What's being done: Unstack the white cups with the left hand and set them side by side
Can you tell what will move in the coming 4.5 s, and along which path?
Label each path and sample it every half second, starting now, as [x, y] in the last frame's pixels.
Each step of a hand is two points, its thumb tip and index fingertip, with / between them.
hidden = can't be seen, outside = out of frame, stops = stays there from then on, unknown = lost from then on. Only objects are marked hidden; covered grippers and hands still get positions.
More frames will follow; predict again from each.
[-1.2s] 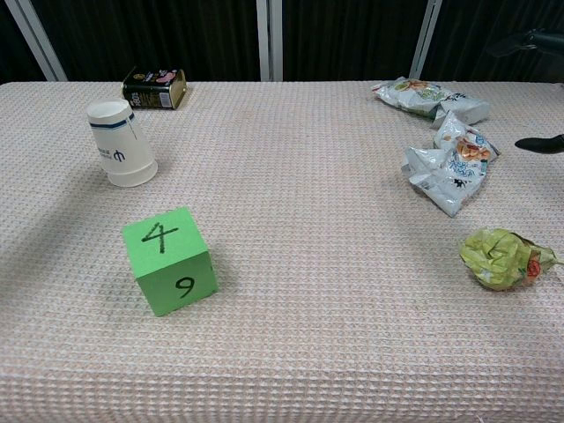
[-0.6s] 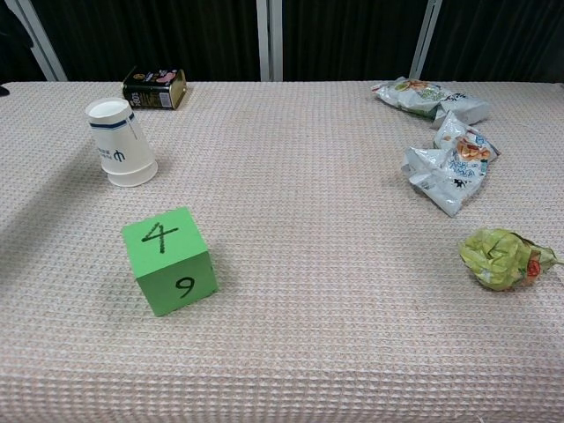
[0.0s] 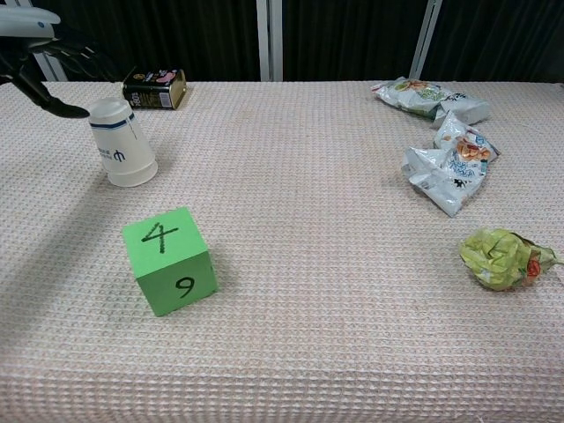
white paper cup with blue stripe: [122, 137] [122, 137] [122, 137] [119, 131] [146, 117] [182, 104] [195, 140] [183, 153] stops
left robot hand: [88, 114]/[117, 80] [103, 125]/[130, 95] [105, 122]/[130, 97] [100, 115]/[124, 92] [126, 101]/[152, 74] [162, 89]/[192, 59] [182, 126]/[208, 102] [167, 138]/[191, 117] [163, 146]/[191, 115] [110, 103]/[136, 57]

